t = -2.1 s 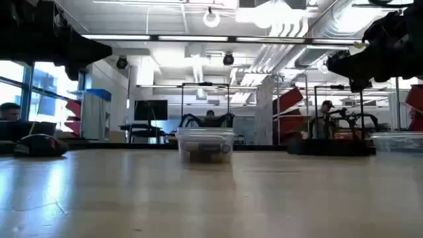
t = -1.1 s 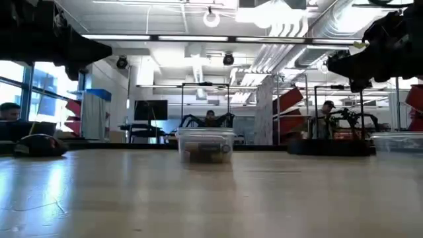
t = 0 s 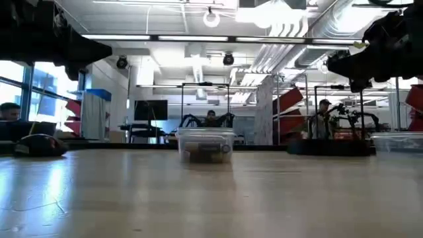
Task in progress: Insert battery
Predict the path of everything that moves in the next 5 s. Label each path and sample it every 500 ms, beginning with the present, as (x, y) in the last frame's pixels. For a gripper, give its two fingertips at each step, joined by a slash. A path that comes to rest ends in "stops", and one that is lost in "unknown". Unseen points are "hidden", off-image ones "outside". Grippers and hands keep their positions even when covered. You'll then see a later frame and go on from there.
round black clock: (329, 147) (329, 147) (329, 147) (329, 147) (329, 147) (329, 147) (329, 147) (329, 147) (310, 147) (253, 147) (227, 147)
left gripper: (112, 48)/(112, 54) (112, 48)/(112, 54) (112, 48)/(112, 54) (112, 48)/(112, 54) (112, 48)/(112, 53) (113, 44)/(113, 50) (115, 43)/(115, 49) (122, 36)/(122, 47) (155, 65)/(151, 73) (169, 92)/(164, 96) (166, 116)/(163, 119)
right gripper: (327, 62)/(328, 69) (327, 62)/(328, 69) (327, 62)/(328, 69) (327, 62)/(328, 69) (330, 67)/(332, 73) (329, 79)/(332, 83) (319, 93)/(325, 96) (309, 140)/(328, 140) (284, 140)/(300, 141) (225, 131)/(235, 134) (235, 109)/(241, 113)

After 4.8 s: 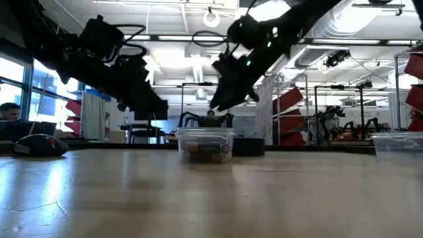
round black clock: (227, 147) (226, 147) (226, 147) (217, 147) (214, 147) (213, 147) (212, 146) (210, 144) stops
left gripper: (168, 105)/(165, 109) (164, 133)/(159, 134) (181, 151)/(175, 152) (181, 151)/(176, 152) (172, 148)/(167, 149) (169, 147)/(165, 147) (171, 148)/(167, 148) (173, 149)/(168, 150) (174, 151)/(169, 151) stops
right gripper: (210, 107)/(219, 110) (272, 113)/(275, 116) (275, 150)/(278, 153) (256, 146)/(260, 148) (257, 138)/(259, 147) (257, 136)/(262, 152) (250, 134)/(258, 154) (243, 130)/(250, 151) (235, 126)/(242, 148) (242, 134)/(250, 154) (242, 131)/(247, 149)

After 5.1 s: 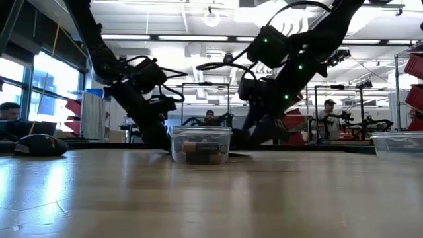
round black clock: (210, 141) (213, 140) (216, 139) (219, 138) (217, 142) (215, 147) (213, 147) (212, 147) (213, 143) (212, 137) (212, 135)
left gripper: (176, 151)/(171, 152) (177, 149)/(172, 150) (178, 147)/(173, 148) (178, 145)/(173, 146) (175, 149)/(170, 150) (172, 152)/(167, 153) (166, 151)/(161, 153) (167, 152)/(163, 154) stops
right gripper: (242, 130)/(247, 147) (247, 131)/(251, 144) (252, 133)/(255, 141) (256, 135)/(260, 138) (255, 144)/(259, 147) (254, 153)/(259, 156) (252, 153)/(258, 156) (252, 153)/(256, 156) (250, 145)/(255, 156) (247, 136)/(253, 151) (238, 128)/(249, 147)

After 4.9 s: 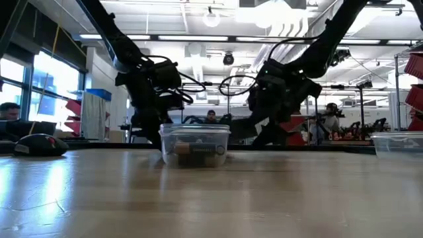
round black clock: (213, 136) (210, 134) (210, 132) (203, 134) (198, 134) (196, 131) (191, 130) (186, 128) (186, 124) (189, 131) (194, 132)
left gripper: (170, 153)/(165, 155) (168, 153)/(163, 154) (168, 153)/(163, 154) (165, 152)/(159, 154) (163, 151)/(156, 154) (163, 152)/(154, 154) (159, 152)/(147, 155) (150, 148)/(137, 150) (153, 149)/(140, 149) (152, 148)/(143, 148) (153, 142)/(148, 144)
right gripper: (240, 130)/(251, 147) (231, 124)/(241, 145) (231, 120)/(245, 145) (228, 121)/(239, 146) (222, 118)/(230, 142) (219, 112)/(227, 138) (213, 112)/(223, 137) (210, 106)/(218, 130) (203, 97)/(214, 123) (198, 101)/(214, 131) (199, 107)/(220, 136)

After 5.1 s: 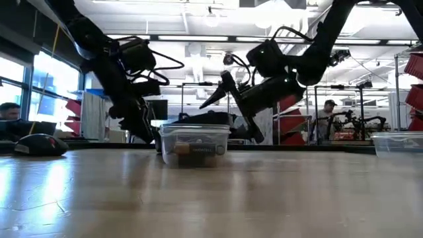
round black clock: (194, 132) (197, 133) (197, 132) (203, 123) (209, 112) (215, 116) (215, 124) (214, 127) (210, 130) (210, 135) (211, 141)
left gripper: (154, 140)/(149, 143) (157, 138)/(152, 141) (162, 132)/(157, 134) (163, 115)/(159, 117) (162, 96)/(159, 99) (159, 103)/(155, 106) (159, 130)/(154, 132) (162, 138)/(158, 139) stops
right gripper: (200, 108)/(221, 136) (201, 116)/(221, 137) (200, 122)/(219, 136) (208, 117)/(223, 123) (219, 109)/(228, 107) (227, 115)/(233, 105) (228, 124)/(233, 112) (228, 132)/(230, 117) (229, 135)/(228, 120) (226, 128)/(225, 118) (222, 119)/(223, 115)

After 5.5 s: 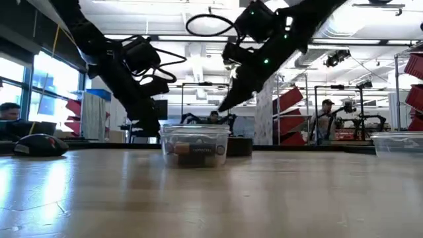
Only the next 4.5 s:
clear plastic tub of batteries: (194, 145) (194, 145) (194, 145) (202, 146) (212, 146) (222, 146) (230, 146) (232, 147) (234, 147) (237, 147)
left gripper: (163, 139)/(159, 140) (163, 139)/(159, 140) (161, 139)/(156, 143) (171, 140)/(166, 141) (179, 137)/(173, 140) (186, 134)/(180, 138) (193, 131)/(187, 137) (197, 130)/(191, 136) (201, 129)/(195, 135) (202, 130)/(196, 136)
right gripper: (218, 109)/(221, 112) (210, 99)/(214, 101) (202, 96)/(206, 99) (204, 97)/(209, 99) (217, 115)/(223, 117) (229, 133)/(237, 134) (239, 147)/(249, 148) (240, 147)/(249, 148) (241, 148)/(251, 148) (243, 148)/(257, 149)

